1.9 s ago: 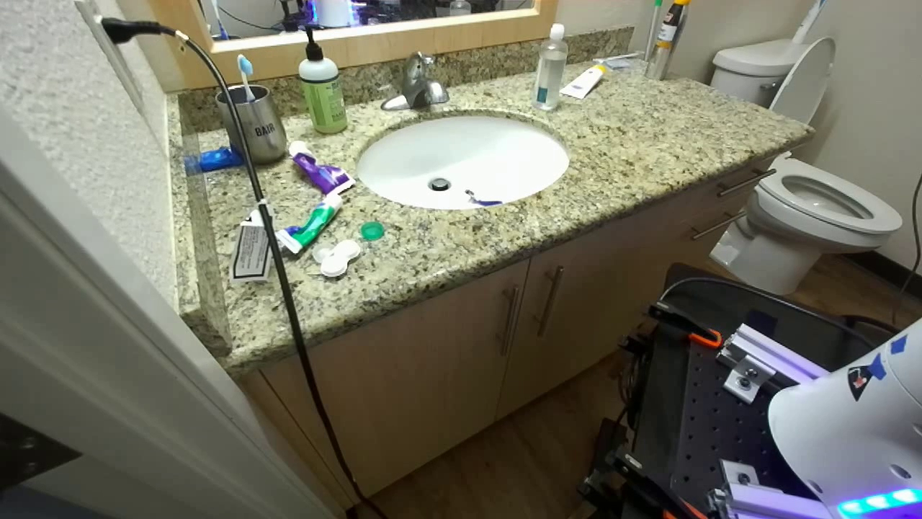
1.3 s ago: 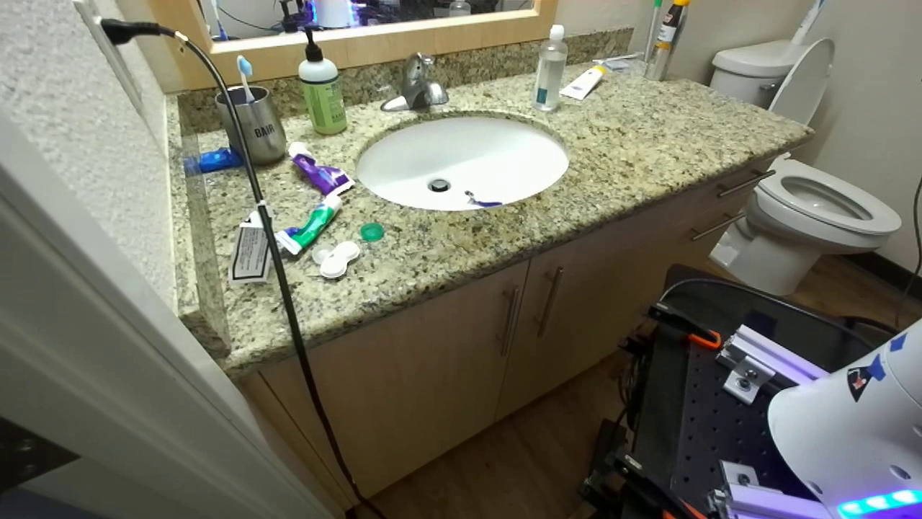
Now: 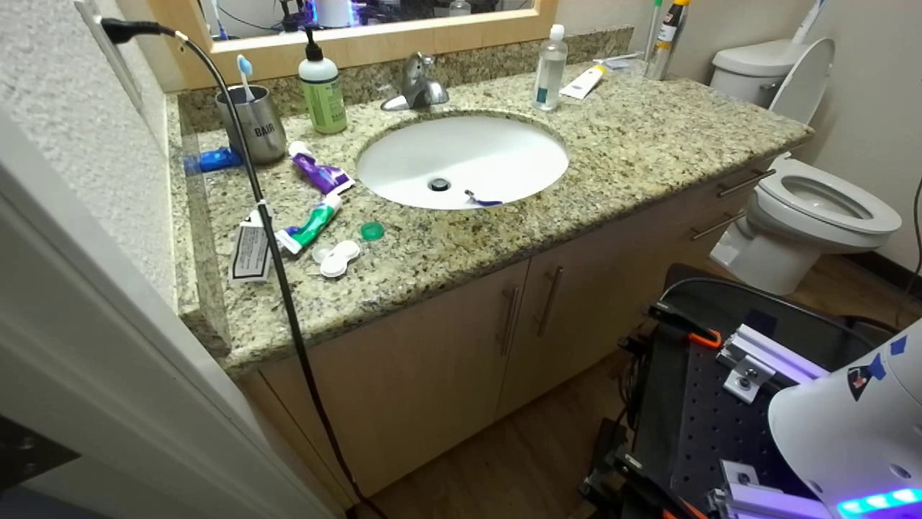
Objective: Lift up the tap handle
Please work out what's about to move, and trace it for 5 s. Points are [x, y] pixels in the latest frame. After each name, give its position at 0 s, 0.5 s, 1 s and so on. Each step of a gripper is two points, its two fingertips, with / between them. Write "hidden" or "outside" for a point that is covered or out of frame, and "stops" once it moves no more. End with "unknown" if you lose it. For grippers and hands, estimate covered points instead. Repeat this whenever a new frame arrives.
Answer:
gripper: outside/[422, 6] [471, 9]/[425, 24] [475, 29]/[430, 43] [475, 40]/[432, 56] [474, 44]/[432, 62] [475, 58]/[431, 72] [456, 59]/[410, 68] [431, 80]/[387, 84] [426, 50]/[381, 52] [494, 25]/[451, 46] [507, 55]/[465, 82]

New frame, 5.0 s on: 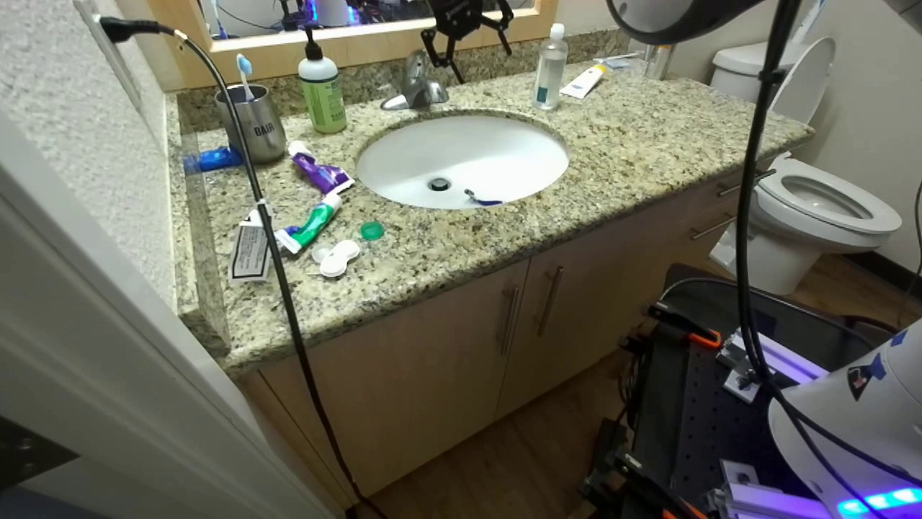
gripper: [507, 55]/[465, 82] [493, 43]/[447, 59] [488, 45]/[441, 59] [441, 46]/[393, 50] [448, 44]/[401, 48] [447, 44]/[401, 48] [459, 67]/[417, 76] [460, 77]/[421, 85] [452, 69]/[412, 75] [436, 77]/[415, 81] [433, 74]/[421, 75]

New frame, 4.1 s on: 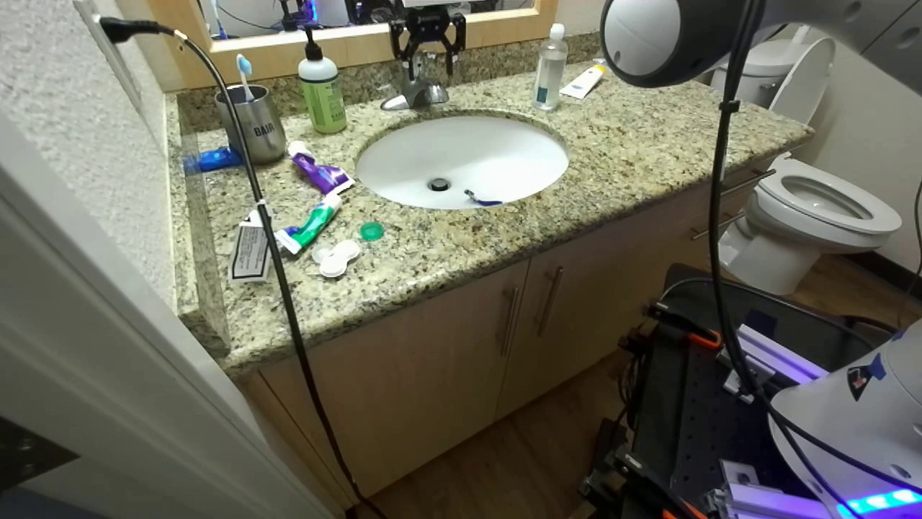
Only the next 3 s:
gripper: [448, 73]/[413, 78] [434, 75]/[420, 78] [432, 68]/[420, 70] [426, 59]/[413, 58] [425, 48]/[409, 44] [446, 15]/[407, 8] outside

